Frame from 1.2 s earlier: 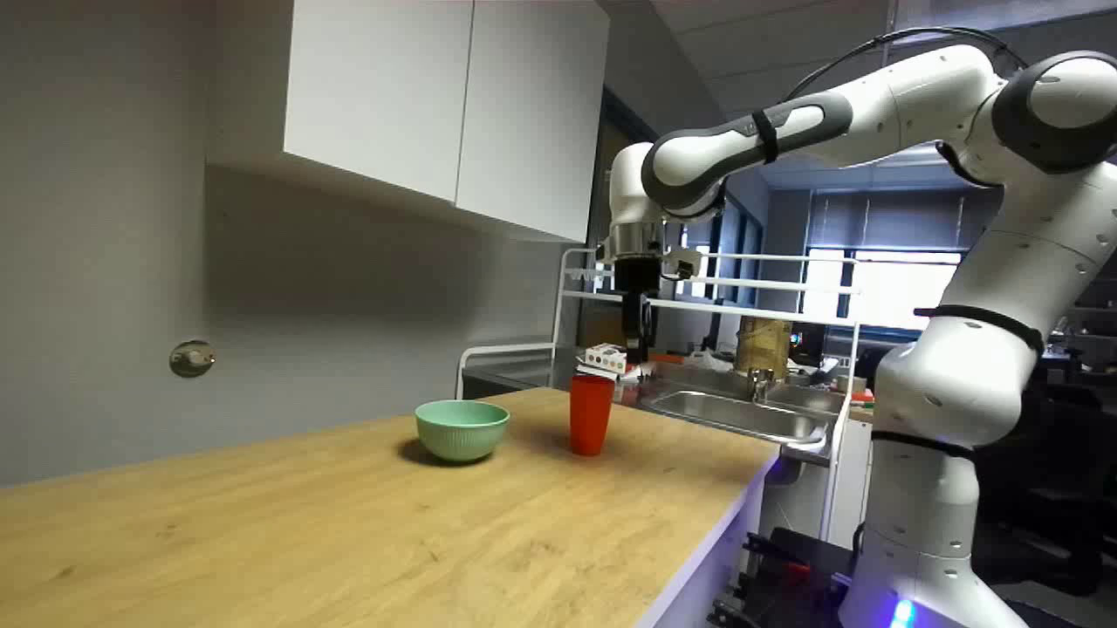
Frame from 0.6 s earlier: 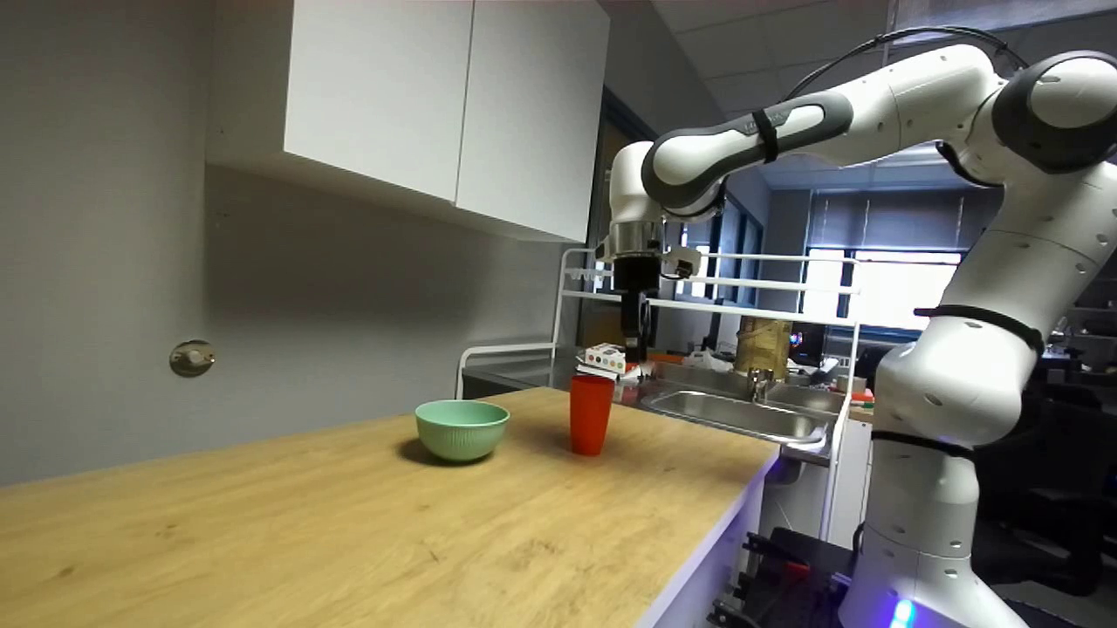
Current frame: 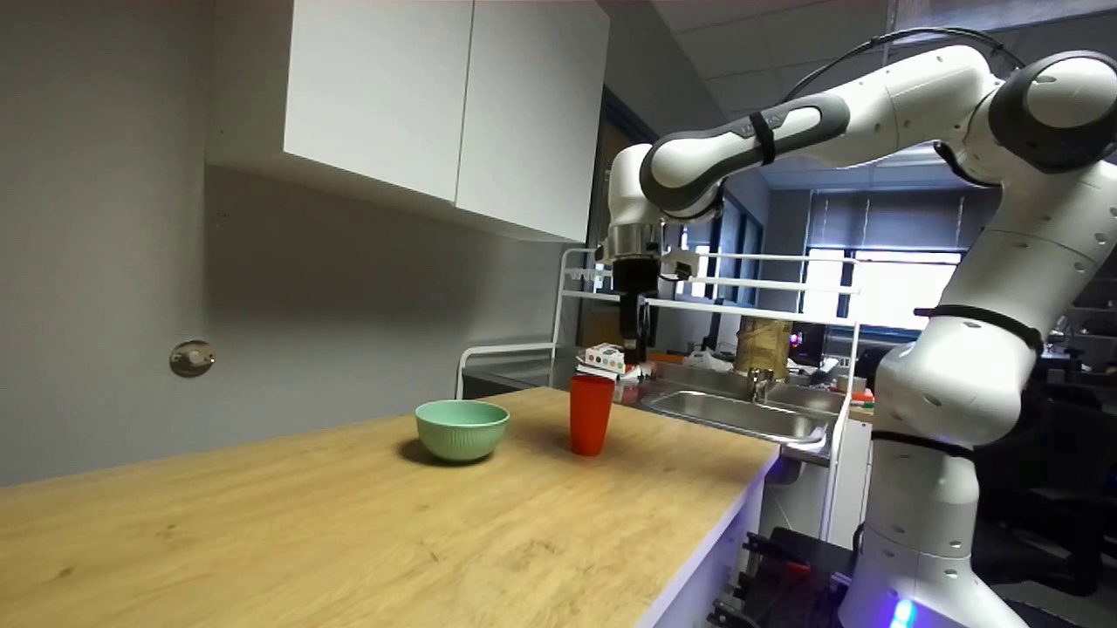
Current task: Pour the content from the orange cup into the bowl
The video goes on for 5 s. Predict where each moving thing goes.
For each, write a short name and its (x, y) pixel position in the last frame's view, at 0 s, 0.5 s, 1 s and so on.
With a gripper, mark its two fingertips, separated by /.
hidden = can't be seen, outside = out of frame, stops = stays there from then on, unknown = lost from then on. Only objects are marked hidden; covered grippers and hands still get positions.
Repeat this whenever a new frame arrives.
orange cup: (590, 413) (590, 413) (589, 413) (583, 412) (578, 411) (576, 410) (576, 410) (576, 410) (575, 408) (571, 403) (560, 392)
gripper: (639, 360)/(632, 364) (633, 363)/(618, 367) (634, 375)/(612, 378) (629, 378)/(603, 381) (624, 381)/(596, 383) (613, 368)/(586, 368) (611, 369)/(583, 368) (612, 384)/(583, 385) (604, 394)/(589, 395) (593, 390)/(592, 390) (578, 373)/(576, 373)

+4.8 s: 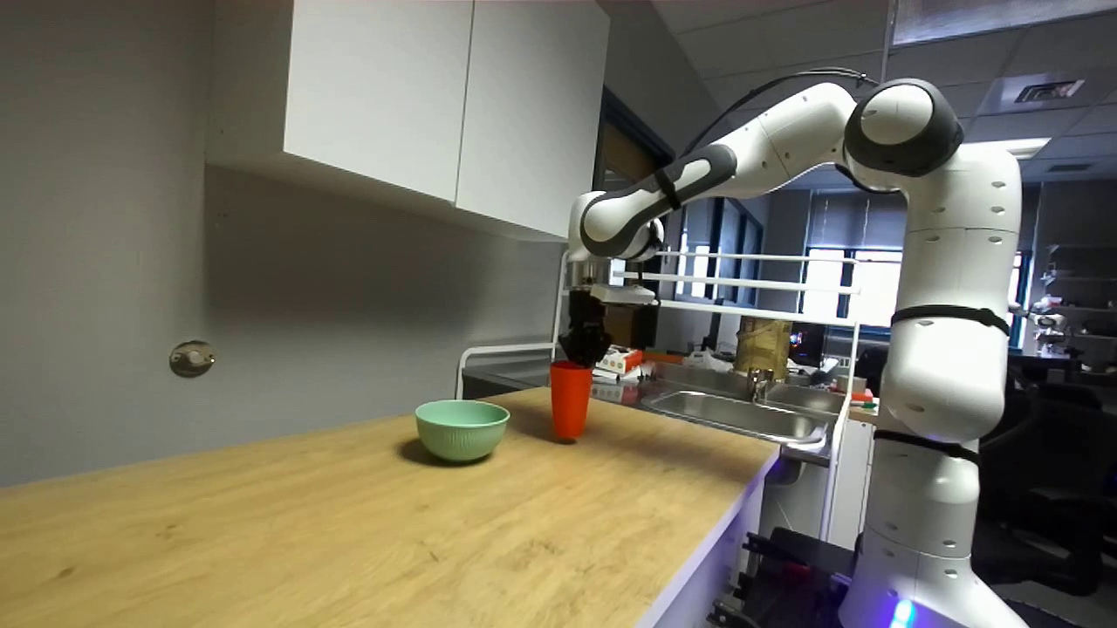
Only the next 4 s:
orange cup: (569, 399) (547, 382) (528, 375) (514, 373) (510, 362) (506, 352) hidden hidden (510, 328)
gripper: (586, 381)/(584, 381) (564, 362)/(563, 362) (544, 354)/(542, 355) (526, 348)/(524, 350) (514, 334)/(513, 336) (516, 322)/(515, 324) (516, 336)/(516, 338) (516, 330)/(515, 332) (516, 313)/(515, 315)

